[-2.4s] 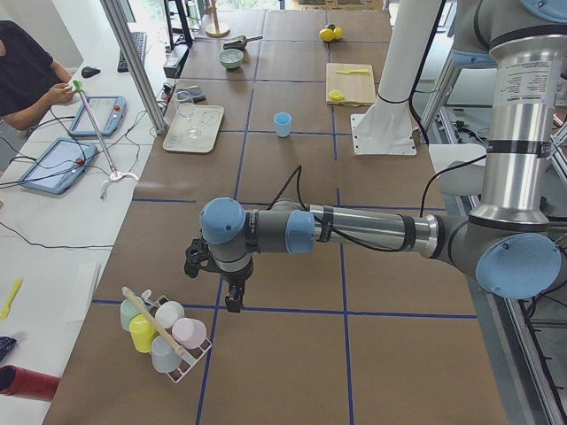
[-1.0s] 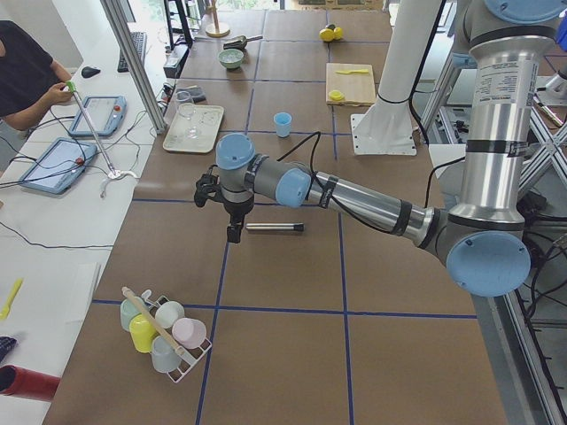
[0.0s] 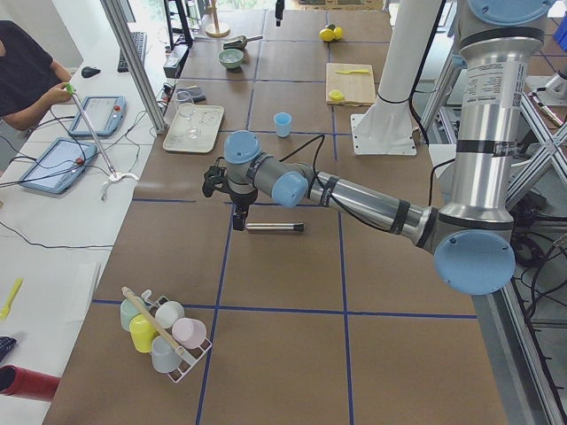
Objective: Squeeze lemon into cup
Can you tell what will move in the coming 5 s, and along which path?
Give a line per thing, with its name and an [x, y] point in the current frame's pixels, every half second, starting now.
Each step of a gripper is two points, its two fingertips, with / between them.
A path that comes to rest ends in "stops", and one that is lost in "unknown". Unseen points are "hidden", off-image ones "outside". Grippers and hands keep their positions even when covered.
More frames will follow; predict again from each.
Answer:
robot's right gripper: [280, 31]/[282, 25] [290, 52]/[292, 45] [306, 72]/[309, 64] [325, 89]/[327, 80] [333, 95]/[333, 86] [337, 98]/[337, 88] [338, 100]/[338, 90] [336, 100]/[336, 90] stops

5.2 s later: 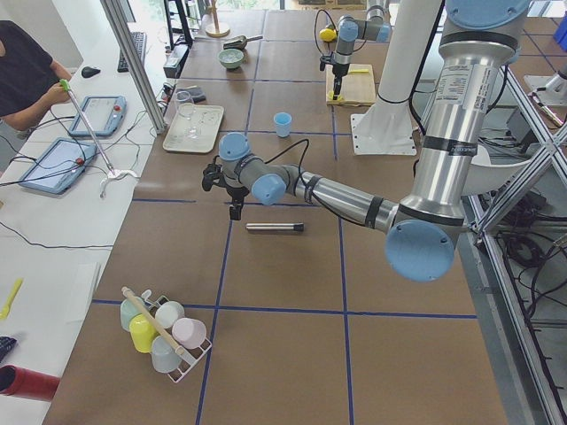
yellow lemon slice: [335, 94] [333, 92] [329, 91] [322, 91] [314, 90] [303, 91] [291, 92] [282, 99] [279, 107] [282, 112] [282, 112]
yellow lemon slice: [336, 95] [335, 95] [333, 96] [329, 102] [325, 108] stops
robot's right gripper: [334, 100]/[334, 94] [332, 99]/[333, 92] [332, 96]/[332, 90] [327, 93]/[328, 87] [316, 96]/[317, 92] [306, 99]/[307, 95] [290, 100]/[292, 96] [278, 108]/[281, 104] [278, 114]/[281, 109] [281, 118]/[284, 113] [282, 119]/[285, 113]

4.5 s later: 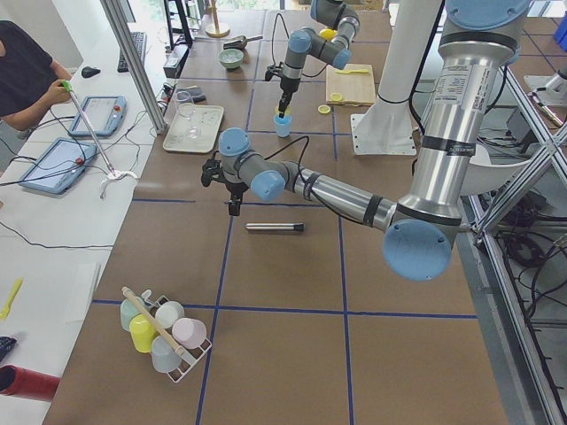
steel muddler with black tip: [275, 228] [275, 228] [275, 228] [275, 228] [275, 228] [275, 228] [275, 228] [275, 228] [275, 228] [260, 207] [242, 182]
robot's left gripper: [236, 214]/[242, 192] [236, 214]/[243, 192] [236, 215]/[242, 193] [240, 219]/[244, 197] [255, 225]/[257, 204] [261, 232]/[263, 212] [262, 238]/[264, 218] [262, 238]/[264, 218] [263, 234]/[264, 224] [265, 224]/[265, 218] [245, 202]/[246, 196]
robot's right gripper: [281, 118]/[284, 113] [282, 119]/[285, 113] [282, 118]/[286, 109] [277, 106]/[282, 97] [262, 79]/[266, 70] [252, 57]/[254, 48] [249, 47]/[251, 38] [249, 45]/[251, 37] [249, 45]/[251, 36] [249, 43]/[251, 34] [253, 40]/[254, 31]

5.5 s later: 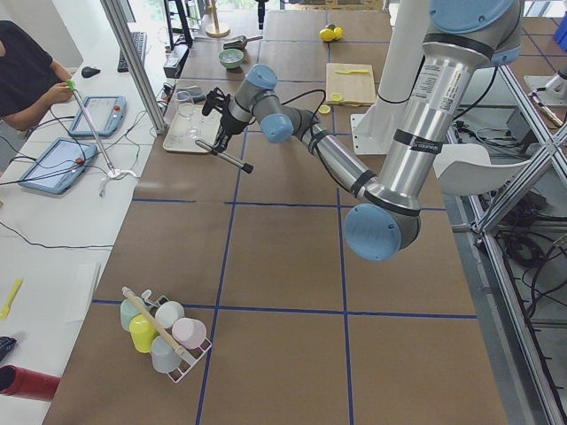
steel muddler with black tip: [224, 157] [229, 129] [234, 101] [239, 74] [248, 70] [258, 73] [274, 84] [278, 90] stops
robot's left gripper: [213, 154]/[215, 148] [219, 115]/[221, 110] [227, 88]/[229, 82] [230, 66]/[233, 61] [241, 60]/[244, 54] [252, 68]/[255, 63] [269, 79]/[272, 75] [274, 84]/[276, 80] [275, 84]/[278, 80] stops
robot's right gripper: [261, 31]/[261, 23] [266, 21]/[266, 14] [270, 15]/[270, 8] [280, 6]/outside [281, 1]/outside stops

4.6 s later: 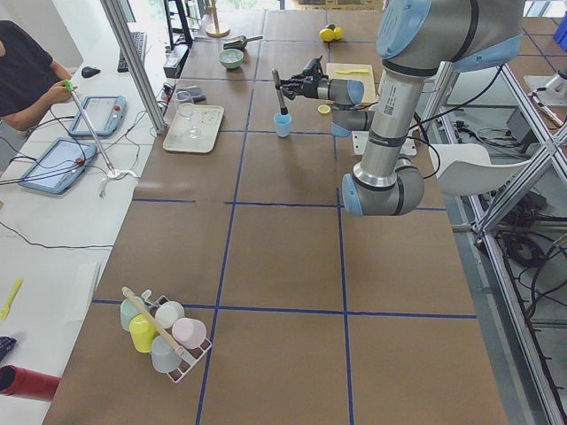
steel muddler with black tip: [279, 92] [279, 95] [278, 98] [278, 101] [278, 103] [278, 102] [279, 100] [278, 97] [271, 90] [265, 84] [260, 82]
robot's left gripper: [275, 86]/[278, 83] [274, 89]/[277, 85] [274, 92]/[277, 89] [274, 96]/[276, 92] [274, 99]/[276, 95] [273, 102]/[276, 98] [273, 101]/[276, 97] [275, 89]/[278, 86] [276, 68]/[280, 65] [266, 61]/[270, 58] [255, 73]/[259, 71]

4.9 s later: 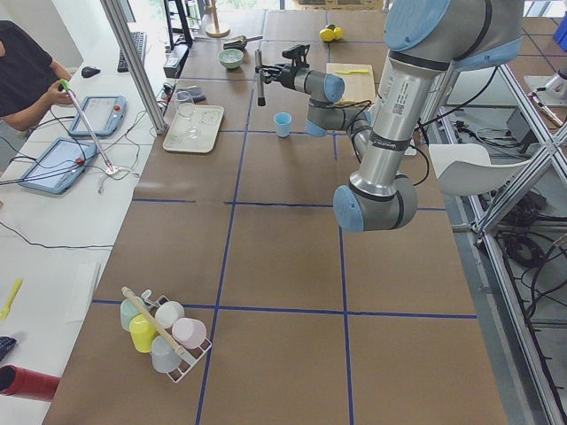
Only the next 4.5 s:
steel muddler with black tip: [260, 78] [264, 105] [269, 120] [275, 132] [280, 144] [281, 165] [280, 188] [275, 206] [272, 222] [277, 222]
robot's left gripper: [255, 70]/[260, 68] [257, 96]/[263, 94] [266, 111]/[271, 109] [269, 112]/[274, 108] [271, 135]/[276, 130] [270, 167]/[273, 162] [266, 205]/[268, 199] [262, 222]/[263, 216] [260, 227]/[260, 222] [266, 226]/[267, 220]

